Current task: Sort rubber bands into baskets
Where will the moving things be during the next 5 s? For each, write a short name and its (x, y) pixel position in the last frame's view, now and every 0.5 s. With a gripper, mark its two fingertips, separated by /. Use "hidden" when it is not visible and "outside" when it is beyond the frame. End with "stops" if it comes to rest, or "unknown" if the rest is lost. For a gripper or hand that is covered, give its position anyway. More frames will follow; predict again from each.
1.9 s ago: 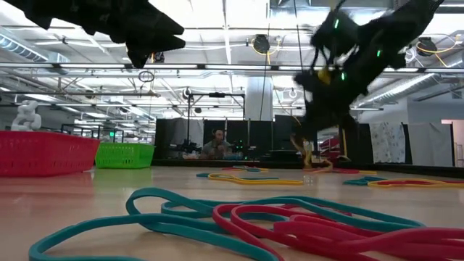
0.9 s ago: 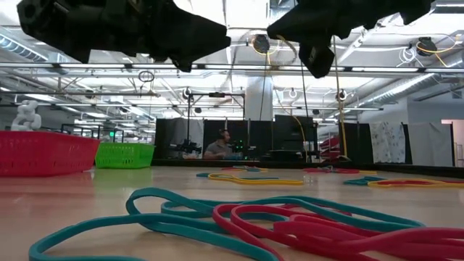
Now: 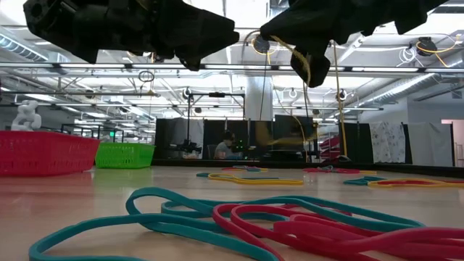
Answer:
yellow rubber band: (279, 88) (268, 76) (257, 64) (256, 63) (254, 68) (216, 95) (174, 117) (134, 132) (130, 138) (129, 151) hidden
robot's left gripper: (238, 35)/(233, 25) (248, 33)/(245, 23) (254, 42)/(252, 34) (253, 38)/(250, 30) (251, 40)/(251, 39) (233, 55)/(233, 55) (168, 86)/(168, 86) (132, 108)/(132, 108) (130, 113)/(130, 113) (125, 114)/(130, 115) (133, 108)/(138, 104)
robot's right gripper: (262, 33)/(262, 33) (258, 23)/(258, 23) (258, 17)/(258, 17) (257, 17)/(257, 17) (257, 16)/(256, 17) (272, 31)/(268, 44) (280, 49)/(275, 59) (284, 56)/(279, 66) (285, 58)/(280, 67) (285, 57)/(280, 67) (290, 63)/(285, 73)

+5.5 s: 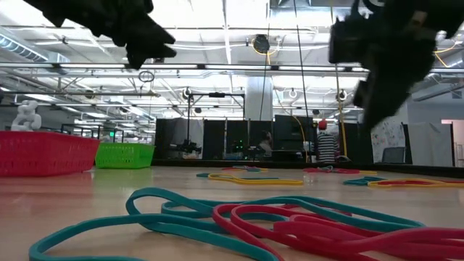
yellow rubber band: (417, 183) (417, 183) (417, 183) (417, 183) (417, 183) (381, 137) (344, 91) (308, 45) (309, 41) (310, 38) (291, 51)
robot's left gripper: (176, 52)/(174, 40) (202, 46)/(196, 32) (202, 54)/(197, 42) (202, 55)/(196, 42) (204, 57)/(199, 45) (205, 57)/(200, 46) (216, 26)/(206, 8) (262, 19)/outside (288, 36)/(280, 16) stops
robot's right gripper: (369, 124)/(365, 132) (446, 154)/(438, 157) (446, 159)/(433, 159) (448, 189)/(435, 185) (441, 188)/(441, 188) (378, 104)/(378, 104) (332, 34)/(332, 34) (307, 15)/(307, 15) (293, 16)/(293, 16) (303, 7)/(303, 7) (293, 16)/(293, 16)

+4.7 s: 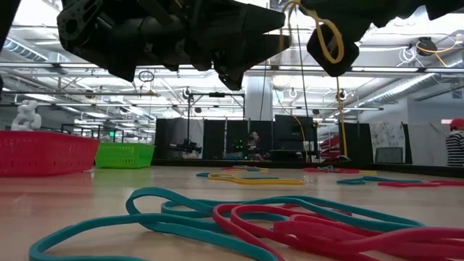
yellow rubber band: (310, 36) (293, 52) (296, 54) (237, 80) (179, 106) (134, 130) (123, 145) hidden hidden hidden hidden
robot's left gripper: (288, 39)/(281, 19) (288, 39)/(281, 20) (286, 44)/(285, 43) (262, 59)/(262, 59) (177, 85)/(177, 85) (131, 107)/(131, 107) (123, 125)/(125, 127) (130, 117)/(133, 118) (183, 75)/(184, 69) (196, 82)/(196, 76) (194, 93)/(192, 86)
robot's right gripper: (300, 10)/(300, 10) (293, 16)/(293, 16) (293, 16)/(293, 16) (300, 40)/(292, 52) (308, 58)/(299, 69) (303, 65)/(296, 74) (303, 65)/(296, 75) (305, 67)/(298, 77) (285, 85)/(283, 91) (309, 133)/(310, 133) (357, 149)/(359, 148)

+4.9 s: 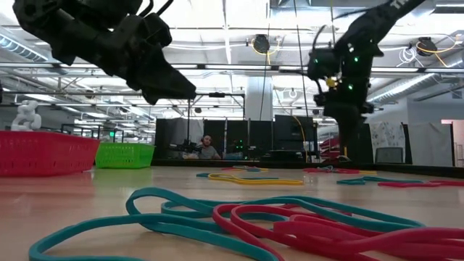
yellow rubber band: (360, 172) (360, 172) (360, 172) (356, 166) (345, 152) (328, 140) (288, 120) (270, 115) (258, 114) (246, 112) (250, 109)
robot's left gripper: (195, 94)/(194, 88) (193, 81)/(190, 73) (194, 80)/(191, 72) (194, 80)/(191, 72) (194, 80)/(191, 72) (194, 79)/(190, 72) (194, 79)/(190, 72) (207, 78)/(203, 69) (239, 69)/(232, 43) (265, 83)/(260, 55) (267, 71)/(266, 59)
robot's right gripper: (346, 147)/(348, 146) (364, 161)/(366, 160) (369, 179)/(371, 177) (369, 166)/(369, 166) (352, 136)/(352, 136) (326, 114)/(326, 114) (296, 87)/(296, 87) (281, 54)/(281, 54) (268, 54)/(268, 54) (262, 50)/(262, 50) (262, 50)/(262, 50)

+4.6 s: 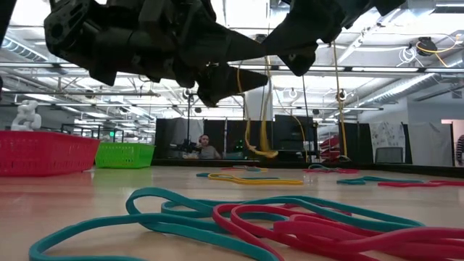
yellow rubber band: (257, 107) (247, 110) (237, 112) (195, 96) (138, 99) (124, 116) (129, 134) hidden hidden hidden hidden
robot's left gripper: (267, 78)/(262, 51) (265, 74)/(265, 71) (264, 68)/(264, 68) (209, 41)/(209, 41) (147, 51)/(147, 51) (131, 83)/(131, 83) (133, 108)/(133, 109) (129, 114)/(135, 117) (153, 100)/(158, 97) (184, 58)/(181, 50) (183, 58)/(178, 50)
robot's right gripper: (262, 50)/(262, 50) (262, 50)/(262, 50) (269, 37)/(264, 50) (294, 40)/(285, 55) (281, 49)/(277, 59) (281, 49)/(276, 58) (281, 48)/(275, 56) (281, 48)/(275, 56) (286, 66)/(283, 73) (292, 100)/(287, 105) (279, 157)/(274, 156)

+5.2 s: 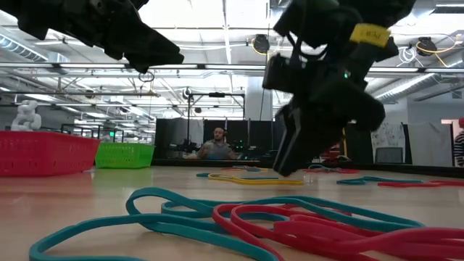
yellow rubber band: (255, 180) (255, 180) (255, 165) (231, 132) (220, 113) (229, 115) (236, 116) (221, 111) (162, 109) (136, 129) (129, 138)
robot's left gripper: (183, 57)/(178, 50) (183, 57)/(178, 49) (183, 58)/(178, 50) (194, 52)/(187, 42) (223, 69)/(215, 58) (242, 72)/(236, 60) (239, 67)/(239, 67) (225, 58)/(225, 58) (173, 71)/(173, 71) (140, 102)/(140, 102) (134, 108)/(135, 109)
robot's right gripper: (282, 174)/(276, 171) (283, 190)/(283, 189) (271, 146)/(271, 146) (244, 68)/(244, 68) (237, 55)/(237, 55) (237, 55)/(237, 55) (237, 56)/(237, 56) (242, 62)/(240, 71) (253, 90)/(251, 94) stops

